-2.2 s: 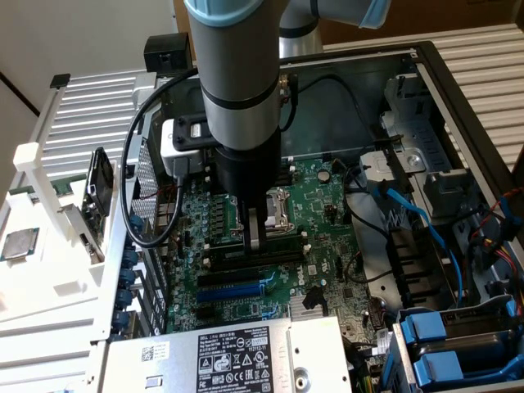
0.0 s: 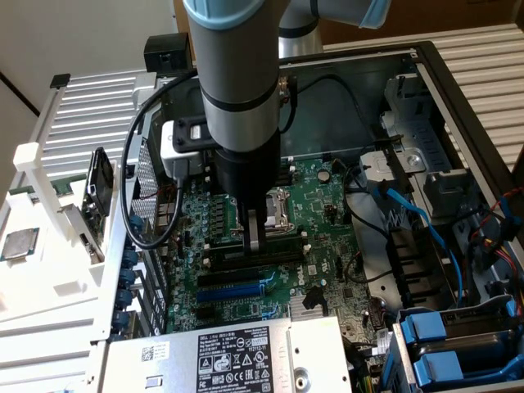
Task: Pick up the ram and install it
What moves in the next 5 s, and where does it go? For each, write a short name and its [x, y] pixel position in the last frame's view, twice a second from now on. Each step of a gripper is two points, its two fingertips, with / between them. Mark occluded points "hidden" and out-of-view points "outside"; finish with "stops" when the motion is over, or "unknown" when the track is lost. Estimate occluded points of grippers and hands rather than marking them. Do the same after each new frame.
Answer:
black robot gripper: [255, 255]/[254, 251] [255, 256]/[254, 251] [255, 256]/[254, 252] [255, 257]/[254, 252] [255, 257]/[254, 252] [255, 257]/[254, 252] [255, 257]/[254, 252] [255, 257]/[254, 252] [255, 258]/[254, 251] [255, 253]/[254, 245] [255, 247]/[254, 238]

